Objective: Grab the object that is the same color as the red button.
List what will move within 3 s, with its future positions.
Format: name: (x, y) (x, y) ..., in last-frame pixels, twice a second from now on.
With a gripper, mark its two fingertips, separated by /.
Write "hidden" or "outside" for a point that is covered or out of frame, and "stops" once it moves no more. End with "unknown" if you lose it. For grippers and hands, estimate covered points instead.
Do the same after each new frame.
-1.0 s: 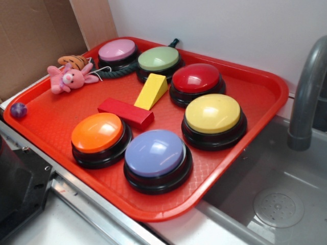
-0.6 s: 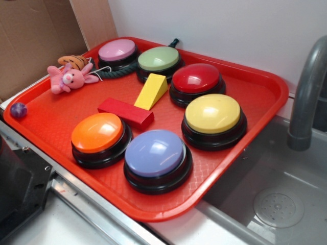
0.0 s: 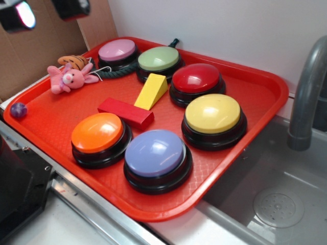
red rectangular block: (126, 113) (126, 113) (126, 113) (126, 113) (125, 110) (124, 99) (124, 89)
robot's right gripper: (34, 29)/(77, 17) (75, 67)/(117, 49) (93, 96)/(129, 80) (93, 111)/(127, 95) (97, 119)/(126, 102) (99, 117)/(123, 101) (100, 95)/(125, 81)

